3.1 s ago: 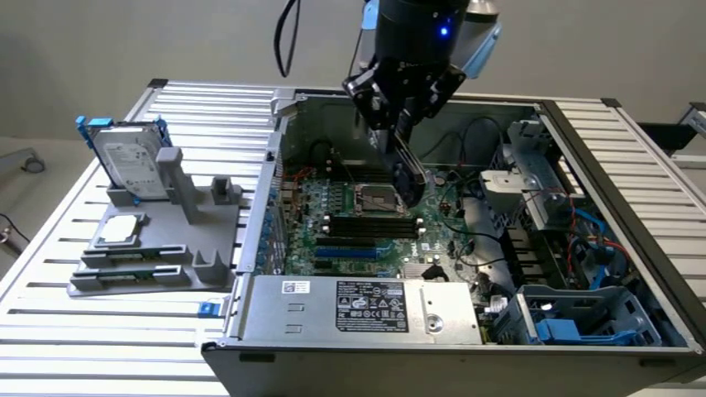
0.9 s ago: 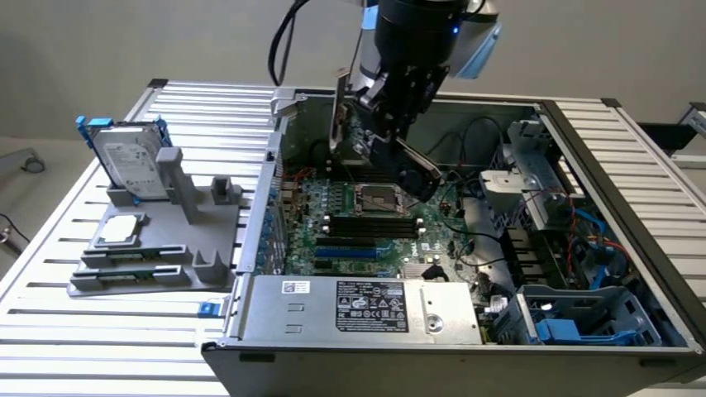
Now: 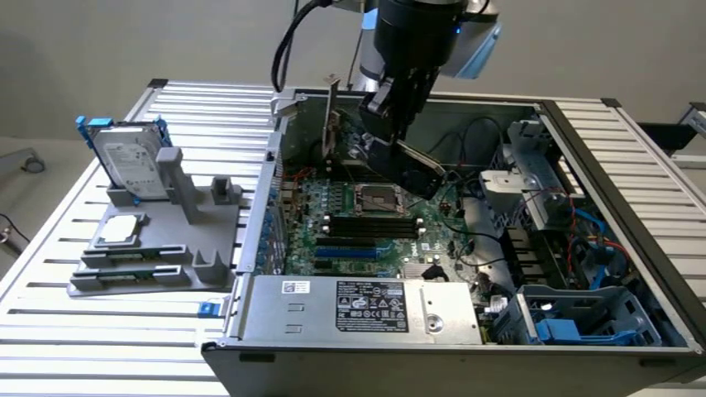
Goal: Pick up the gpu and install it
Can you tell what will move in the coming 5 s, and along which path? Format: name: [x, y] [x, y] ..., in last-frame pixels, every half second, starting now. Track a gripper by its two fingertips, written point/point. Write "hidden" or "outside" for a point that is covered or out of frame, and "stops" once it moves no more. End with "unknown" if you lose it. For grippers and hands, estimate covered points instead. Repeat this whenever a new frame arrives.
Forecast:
graphics card with black cooler: [389, 160] [389, 160] [388, 160] [389, 161] [389, 162] [389, 164] [388, 166] [387, 169] [385, 171] [384, 173] [381, 176]
gripper: [390, 147]/[384, 154] [389, 148]/[384, 156] [389, 150]/[385, 158] [390, 152]/[387, 160] [391, 153]/[389, 162] [394, 154]/[393, 163] [397, 156]/[396, 165] [390, 160]/[390, 169] [389, 163]/[389, 172] stops

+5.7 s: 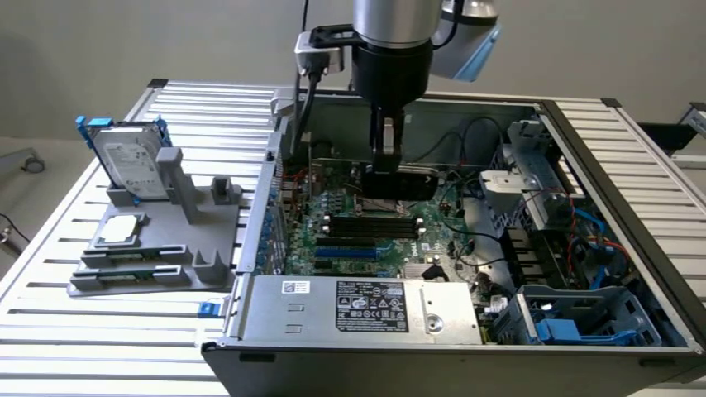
graphics card with black cooler: [375, 179] [371, 184] [367, 190] [363, 195] [359, 201] [357, 207] [357, 213] [356, 218] [356, 222] [355, 225] [354, 228]
gripper: [379, 171]/[379, 180] [374, 174]/[374, 183] [372, 177]/[372, 186] [372, 187]/[373, 196] [365, 192]/[366, 202] [362, 197]/[362, 207] [362, 204]/[362, 214] [360, 210]/[361, 220] [360, 214]/[361, 223] [360, 217]/[360, 227] [359, 220]/[359, 230]

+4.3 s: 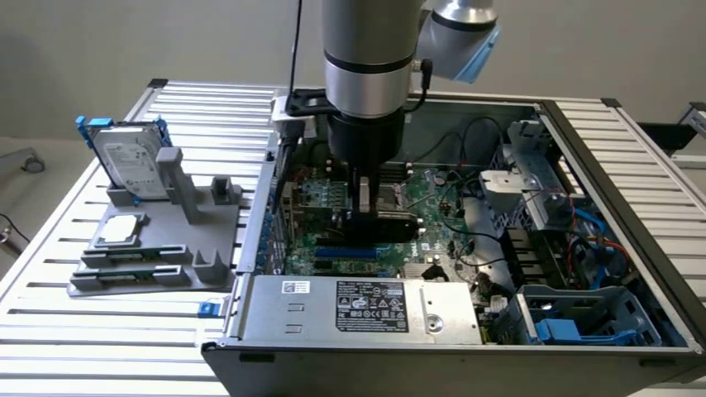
graphics card with black cooler: [355, 224] [355, 227] [354, 229] [352, 230] [351, 231] [350, 232] [349, 233] stops
gripper: [360, 216]/[360, 225] [359, 219]/[359, 229] [357, 220]/[357, 230] [356, 221]/[357, 231] [356, 223]/[356, 232] [355, 224]/[355, 234] [354, 224]/[354, 234] stops

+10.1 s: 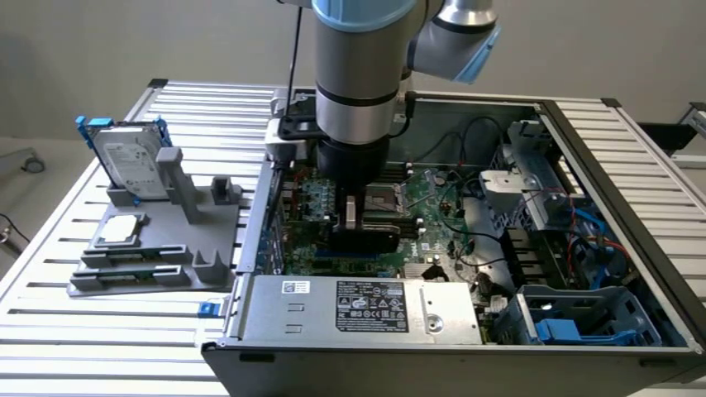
gripper: [346, 228]/[346, 238] [346, 228]/[347, 238] [346, 229]/[346, 239] [345, 229]/[346, 239] [346, 230]/[346, 239] [346, 229]/[346, 240] [346, 223]/[346, 245] [345, 221]/[346, 243] [345, 215]/[345, 237] [344, 216]/[345, 229] [344, 218]/[344, 220]

